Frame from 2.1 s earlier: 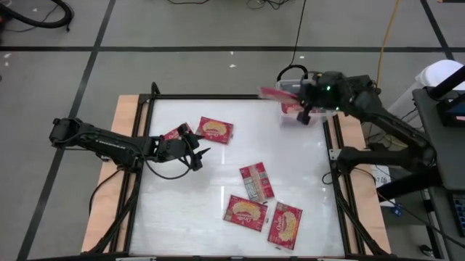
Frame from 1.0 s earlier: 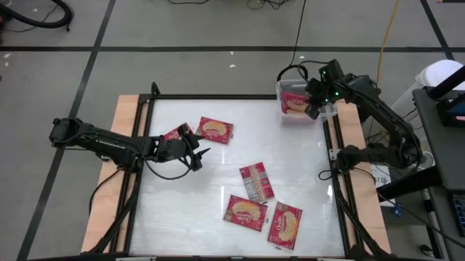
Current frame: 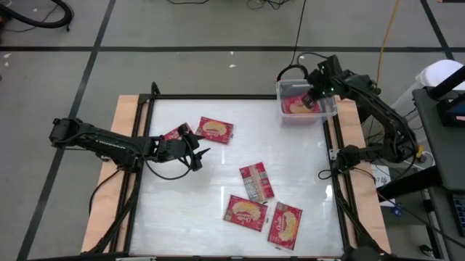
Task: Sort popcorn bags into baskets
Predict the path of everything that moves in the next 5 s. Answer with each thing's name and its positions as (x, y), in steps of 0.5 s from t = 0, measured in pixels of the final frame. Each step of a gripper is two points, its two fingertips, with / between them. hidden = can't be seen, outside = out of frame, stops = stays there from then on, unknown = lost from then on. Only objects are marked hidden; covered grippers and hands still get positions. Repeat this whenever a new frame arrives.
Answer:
red popcorn bag: (214, 130) (214, 130) (214, 130) (214, 130) (214, 130) (217, 129) (224, 131) (233, 146) (237, 162) (231, 170) (225, 170)
robot's left gripper: (206, 137)/(210, 148) (202, 134)/(206, 145) (201, 136)/(205, 146) (195, 134)/(200, 143) (198, 132)/(201, 142) (201, 134)/(202, 137) (212, 132)/(212, 132) (222, 145)/(222, 145) (226, 156)/(225, 156) (226, 158)/(226, 158) (225, 154)/(225, 155)
robot's right gripper: (308, 92)/(311, 90) (278, 106)/(280, 102) (257, 150)/(258, 146) (246, 169)/(246, 164) (240, 170)/(240, 166) (238, 165)/(238, 160) (232, 151)/(234, 147) (238, 140)/(239, 136) (238, 139)/(238, 131) (233, 158)/(231, 151) (233, 156)/(233, 155)

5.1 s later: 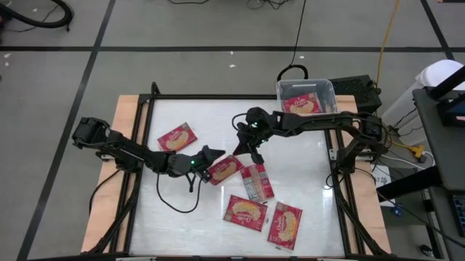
red popcorn bag: (224, 170) (224, 170) (225, 170) (225, 170) (227, 170) (225, 173) (229, 151) (231, 148) (232, 150) (232, 152) (225, 148)
robot's left gripper: (225, 152)/(225, 153) (213, 132)/(216, 138) (218, 159)/(219, 165) (215, 168)/(215, 172) (217, 170)/(217, 174) (215, 164)/(215, 168) (207, 142)/(209, 146) (215, 149)/(217, 155) (223, 144)/(226, 156) (225, 152)/(225, 153) (213, 146)/(213, 148)
robot's right gripper: (233, 154)/(233, 154) (238, 147)/(238, 147) (235, 153)/(235, 152) (232, 156)/(235, 150) (232, 161)/(235, 154) (229, 160)/(229, 159) (233, 141)/(233, 141) (240, 143)/(240, 143) (243, 151)/(243, 151) (243, 151)/(243, 151) (242, 149)/(245, 143)

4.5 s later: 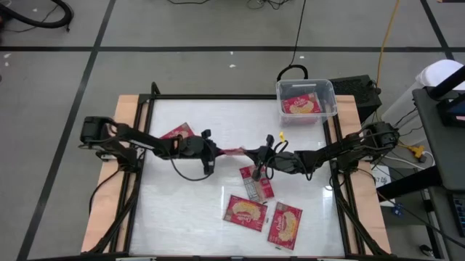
red popcorn bag: (232, 152) (225, 148) (222, 148) (222, 149) (225, 148) (241, 138) (258, 129) (272, 119) (285, 107) (297, 96) (298, 96)
robot's left gripper: (225, 152)/(225, 153) (213, 146)/(213, 148) (210, 147)/(210, 149) (211, 152)/(211, 153) (212, 144)/(213, 151) (209, 133)/(211, 144) (210, 146)/(211, 153) (219, 151)/(219, 158) (224, 149)/(224, 156) stops
robot's right gripper: (243, 151)/(243, 151) (242, 149)/(245, 143) (233, 149)/(235, 140) (225, 152)/(226, 150) (230, 147)/(230, 146) (244, 141)/(244, 141) (260, 137)/(260, 136) (291, 111)/(291, 110) (305, 95)/(305, 95) (300, 95)/(300, 95) (302, 94)/(305, 92)

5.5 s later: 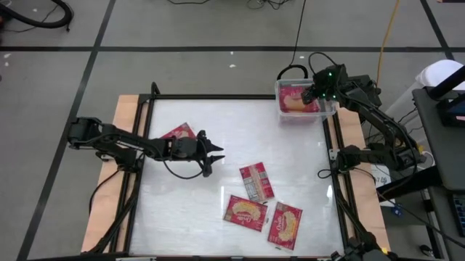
red popcorn bag: (177, 138) (177, 138) (177, 138) (181, 140) (192, 143) (199, 145) stops
robot's left gripper: (223, 150)/(225, 156) (223, 153)/(225, 160) (212, 143)/(215, 149) (188, 135)/(192, 139) (191, 134)/(196, 138) (205, 145)/(208, 150) (185, 137)/(189, 141) (184, 145)/(188, 149) stops
robot's right gripper: (305, 87)/(311, 84) (289, 96)/(294, 92) (268, 143)/(271, 136) (256, 166)/(258, 158) (244, 174)/(246, 167) (242, 168)/(245, 161) (222, 153)/(225, 148) (209, 149)/(215, 144) (215, 141)/(222, 136) (208, 145)/(214, 140) (213, 142)/(217, 138)

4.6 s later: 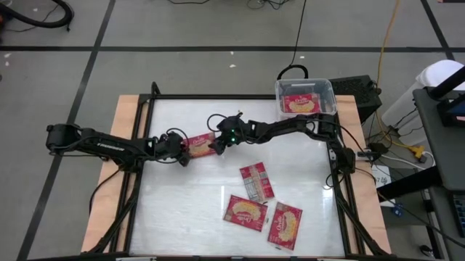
red popcorn bag: (200, 145) (201, 146) (203, 147) (203, 148) (211, 144) (218, 144) (222, 150) (224, 154) (225, 152) (225, 147) (224, 145)
robot's left gripper: (184, 147)/(188, 151) (185, 147)/(189, 151) (189, 148)/(193, 152) (193, 148)/(196, 152) (194, 134)/(196, 140) (196, 143)/(199, 152) (202, 150)/(203, 161) (207, 151)/(208, 158) (212, 153)/(212, 153) (208, 142)/(208, 143) (209, 138)/(209, 139)
robot's right gripper: (208, 145)/(212, 141) (214, 142)/(220, 139) (210, 146)/(214, 142) (211, 143)/(211, 142) (219, 134)/(219, 134) (232, 146)/(232, 146) (233, 148)/(233, 148) (233, 148)/(233, 148) (233, 147)/(233, 147) (238, 141)/(241, 135) (227, 138)/(231, 127)

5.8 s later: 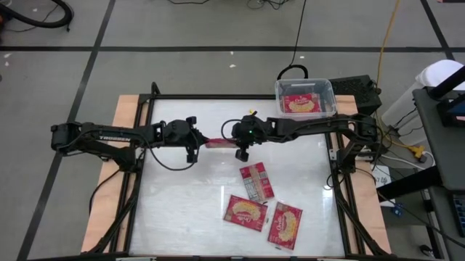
red popcorn bag: (222, 144) (240, 133) (269, 110) (296, 91) (298, 98) (299, 98) (300, 100) stops
robot's left gripper: (209, 139)/(209, 141) (206, 128)/(210, 140) (213, 140)/(215, 152) (221, 151)/(223, 160) (222, 151)/(224, 161) (222, 152)/(223, 161) (222, 152)/(223, 162) (221, 153)/(222, 162) (221, 162)/(221, 171) (218, 169)/(219, 178) (217, 184)/(218, 193)
robot's right gripper: (230, 141)/(230, 140) (249, 134)/(249, 133) (281, 109)/(281, 108) (305, 91)/(305, 91) (305, 94)/(306, 94) (305, 93)/(306, 93) (309, 89)/(313, 87) (285, 99)/(289, 95) (267, 137)/(270, 132) (256, 174)/(258, 167) (255, 193)/(256, 186)

